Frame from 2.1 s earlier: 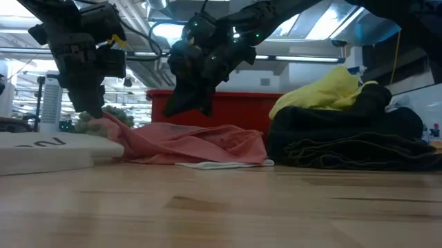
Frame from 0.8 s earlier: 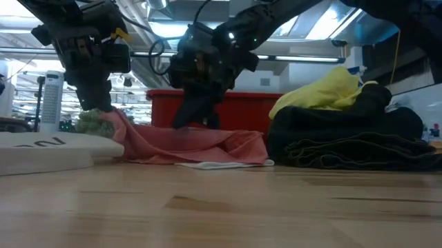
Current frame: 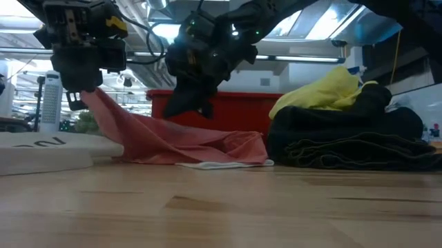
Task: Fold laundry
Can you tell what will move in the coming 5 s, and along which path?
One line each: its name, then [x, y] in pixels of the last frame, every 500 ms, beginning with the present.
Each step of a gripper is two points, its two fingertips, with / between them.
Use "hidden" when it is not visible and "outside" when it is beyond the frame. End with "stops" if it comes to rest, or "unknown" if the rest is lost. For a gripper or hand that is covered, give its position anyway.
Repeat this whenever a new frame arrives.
pink cloth: [171, 138] [171, 138] [174, 142] [174, 142] [173, 140] [167, 129] [162, 118] [158, 98] [166, 64] [175, 44] [210, 58]
robot's left gripper: [91, 93]/[91, 93] [104, 95]/[103, 77] [105, 96]/[103, 76] [127, 97]/[126, 80] [127, 98]/[125, 81] [127, 98]/[125, 81] [129, 99]/[127, 83] [147, 70]/[144, 54] [145, 57]/[143, 45] [170, 33]/[168, 21] outside
robot's right gripper: [165, 112]/[165, 112] [165, 115]/[165, 115] [178, 143]/[178, 143] [175, 99]/[177, 107] [180, 110]/[182, 123] [181, 127]/[183, 137] [179, 117]/[179, 118] [175, 54]/[175, 54] [167, 18]/[167, 18] outside [213, 16]/[213, 16]

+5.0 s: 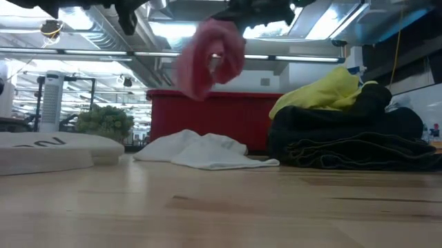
pink cloth: [210, 58] [235, 46] [231, 43] [231, 43] [290, 54] [338, 34] [349, 40] [367, 32] [357, 55] [327, 76] [322, 70]
robot's left gripper: outside [159, 18]/[156, 5] [159, 25]/[157, 12] [156, 33]/[155, 20] [156, 34]/[154, 22] [156, 35]/[155, 22] [156, 35]/[155, 22] [155, 38]/[154, 25] [156, 40]/[155, 28] [154, 46]/[153, 34] [156, 53]/[155, 41]
robot's right gripper: [213, 16]/[213, 16] [232, 6]/[232, 6] [227, 3]/[227, 3] [231, 8]/[231, 8] [280, 19]/[280, 19] [326, 3]/[326, 3] [338, 8]/[338, 8] [355, 0]/[355, 0] [339, 27]/[339, 27] [297, 67]/[297, 67] [287, 60]/[287, 60]

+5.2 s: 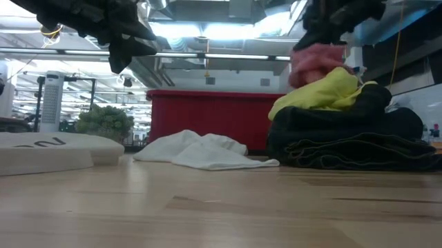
pink cloth: [320, 68] [321, 65] [312, 82] stops
robot's left gripper: [156, 53]/[155, 41] [156, 52]/[156, 40] [156, 53]/[155, 41] [158, 52]/[157, 40] [225, 41]/[226, 37] [278, 42]/[278, 42] [291, 55]/[291, 55] [291, 63]/[291, 63] [288, 72]/[288, 72] [288, 72]/[288, 72] [289, 82]/[289, 82]
robot's right gripper: [294, 49]/[294, 49] [297, 45]/[297, 45] [284, 89]/[284, 89] [300, 67]/[305, 73] [302, 45]/[303, 45] [311, 52]/[311, 52] [307, 54]/[307, 54] [296, 69]/[296, 69] [308, 53]/[308, 53] [300, 70]/[300, 70] [334, 56]/[334, 56]

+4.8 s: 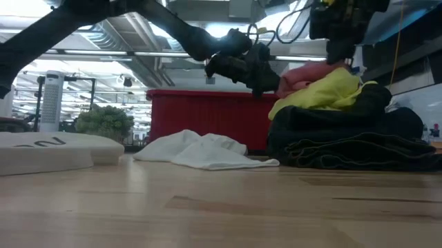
robot's left gripper: [288, 83]/[288, 83] [291, 66]/[291, 66] [295, 63]/[295, 63] [299, 58]/[299, 58] [292, 57]/[292, 57] [306, 64]/[306, 64] [302, 80]/[302, 80] [299, 69]/[299, 69] [305, 79]/[305, 79] [300, 62]/[300, 62] [300, 84]/[300, 84]
robot's right gripper: [328, 59]/[328, 59] [315, 49]/[315, 49] [303, 73]/[303, 73] [310, 78]/[310, 78] [312, 72]/[312, 72] [311, 68]/[311, 68] [335, 77]/[335, 77] [319, 54]/[319, 54] [312, 87]/[312, 87] [316, 68]/[316, 68] [329, 73]/[329, 73]

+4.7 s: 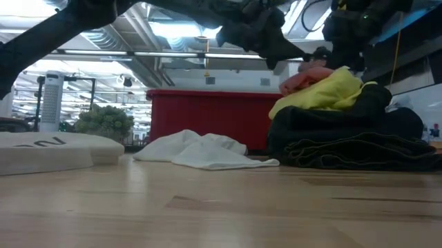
robot's left gripper: [301, 54]/[301, 54] [299, 93]/[299, 93] [298, 94]/[298, 94] [294, 67]/[294, 67] [305, 65]/[305, 65] [311, 83]/[311, 83] [306, 55]/[306, 55] [317, 71]/[317, 71] [308, 97]/[308, 97] [305, 85]/[305, 85] [301, 74]/[301, 74]
robot's right gripper: [324, 69]/[324, 69] [335, 86]/[335, 86] [336, 59]/[336, 59] [309, 68]/[309, 68] [307, 83]/[307, 83] [312, 85]/[312, 85] [327, 77]/[327, 77] [328, 77]/[328, 77] [342, 74]/[342, 74] [334, 59]/[334, 59] [320, 76]/[320, 76]

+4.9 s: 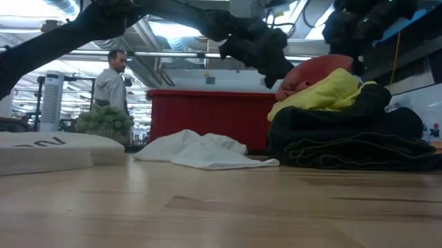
white cloth: [202, 152] [202, 152] [202, 152] [202, 152] [202, 152] [202, 152] [202, 152] [202, 152] [204, 153] [206, 129] [203, 65]
robot's left gripper: [301, 73]/[301, 73] [300, 81]/[300, 81] [266, 56]/[266, 56] [252, 7]/[252, 7] [217, 21]/[217, 21] [172, 67]/[172, 67] [148, 80]/[148, 74] [148, 80]/[148, 74] [148, 81]/[148, 74] [151, 77]/[151, 70] [157, 8]/[155, 1]
robot's right gripper: [320, 71]/[320, 71] [321, 78]/[321, 78] [316, 48]/[316, 48] [270, 52]/[270, 52] [238, 35]/[238, 35] [198, 61]/[199, 66] [183, 96]/[187, 103] [179, 122]/[184, 125] [172, 146]/[178, 144] [171, 137]/[171, 137] outside

